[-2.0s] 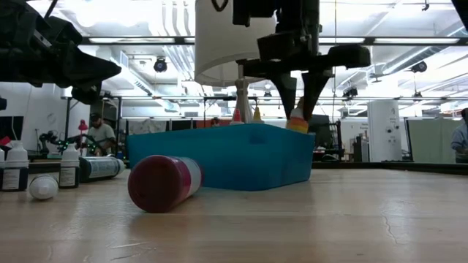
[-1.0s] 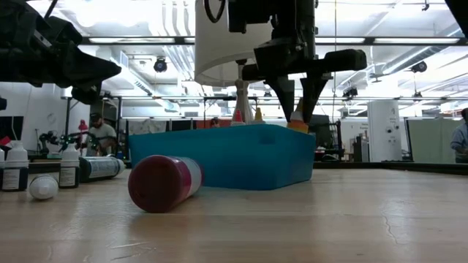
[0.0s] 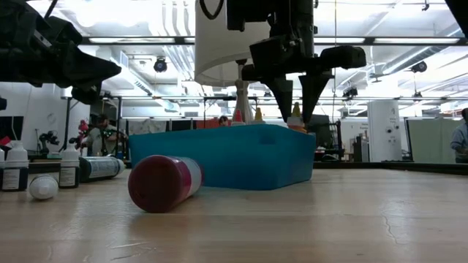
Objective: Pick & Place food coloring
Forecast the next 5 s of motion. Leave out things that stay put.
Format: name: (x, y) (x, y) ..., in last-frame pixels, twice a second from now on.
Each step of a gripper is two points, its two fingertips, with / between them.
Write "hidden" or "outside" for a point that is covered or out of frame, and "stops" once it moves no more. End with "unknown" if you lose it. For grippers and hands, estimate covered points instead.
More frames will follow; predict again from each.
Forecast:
robot's right gripper: (304, 122)/(288, 122) (297, 116)/(281, 115) (288, 81)/(275, 80) (265, 19)/(252, 27) outside outside outside outside/(208, 10) (214, 6)/(214, 20) (249, 27)/(251, 38) (295, 47)/(293, 56)

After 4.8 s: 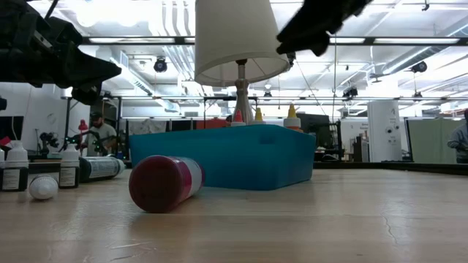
robot's right gripper: (277, 41)/(276, 50) (316, 55)/(313, 63) (339, 60)/(334, 68) (351, 49)/(345, 55) (361, 58)/(360, 59) (368, 59)/(368, 59) (375, 57)/(375, 57) stops

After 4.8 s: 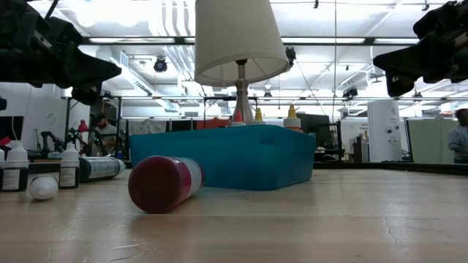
robot's left gripper: (118, 74)/(118, 74) (118, 74)/(118, 74) (120, 58)/(120, 58) (120, 19)/(120, 19) outside outside outside (163, 2)/(163, 2) (165, 13)/(167, 8) (166, 24)/(170, 20) (172, 38)/(175, 37)

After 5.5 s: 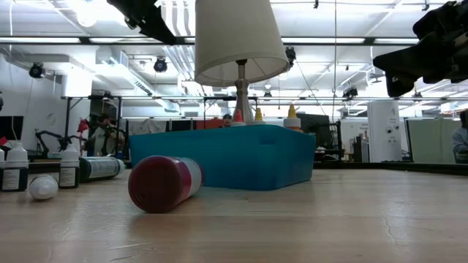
robot's left gripper: (172, 38)/(174, 38) (169, 54)/(172, 52) (164, 72)/(167, 69) (161, 98)/(163, 93) (149, 123)/(151, 120) (143, 136)/(148, 133) (143, 149)/(149, 147) (143, 155)/(150, 154) (143, 160)/(150, 159) (143, 160)/(148, 159) (143, 159)/(144, 159)

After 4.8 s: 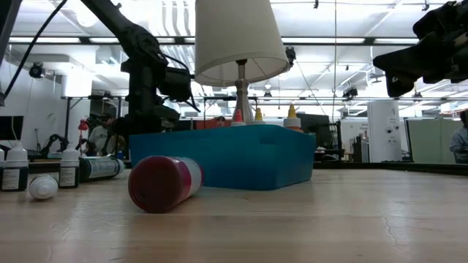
small dark food coloring bottle: hidden hidden (128, 144) (109, 136) (124, 103) (156, 81) (186, 86) (191, 107) (191, 117) (172, 130) hidden
robot's left gripper: (143, 159)/(147, 159) (137, 155)/(139, 155) (136, 138)/(137, 138) (111, 135)/(112, 134) (126, 102)/(127, 100) (156, 73)/(156, 70) (187, 84)/(186, 82) (192, 105)/(190, 103) (192, 115)/(190, 113) (174, 127)/(172, 125) (162, 146)/(160, 145)

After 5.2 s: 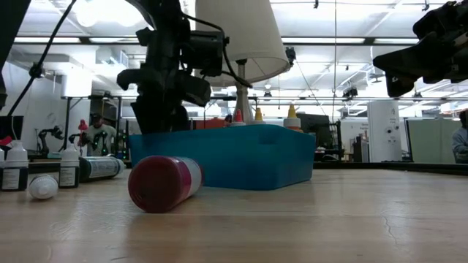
robot's left gripper: (160, 152)/(158, 151) (161, 155)/(158, 155) (157, 161)/(155, 161) (159, 161)/(156, 160) (160, 160)/(155, 160) (166, 146)/(162, 144) (162, 120)/(158, 117) (191, 111)/(194, 106) (193, 123)/(202, 119) (189, 142)/(199, 138) (186, 144)/(201, 137)

